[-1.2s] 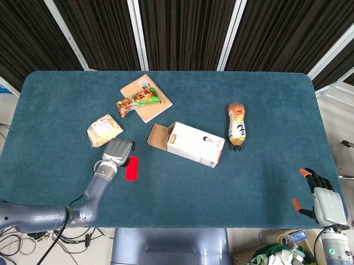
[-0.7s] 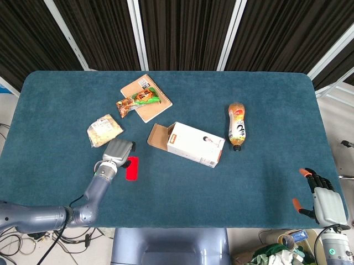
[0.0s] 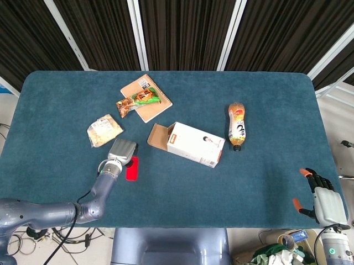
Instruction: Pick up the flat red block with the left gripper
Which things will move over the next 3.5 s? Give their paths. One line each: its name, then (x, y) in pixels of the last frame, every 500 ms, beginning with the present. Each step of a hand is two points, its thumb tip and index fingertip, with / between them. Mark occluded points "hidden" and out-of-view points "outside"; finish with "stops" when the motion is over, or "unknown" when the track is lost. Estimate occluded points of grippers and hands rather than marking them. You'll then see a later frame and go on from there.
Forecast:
flat red block: (132, 168) (132, 168) (132, 168) (132, 168) (132, 168) (132, 169) (131, 171) (137, 152)
left robot hand: (132, 162)/(136, 154) (134, 163)/(137, 156) (134, 163)/(137, 156) (133, 163)/(136, 157) (133, 162)/(134, 157) (132, 163)/(134, 158) (131, 165)/(133, 160) (127, 146)/(129, 143)

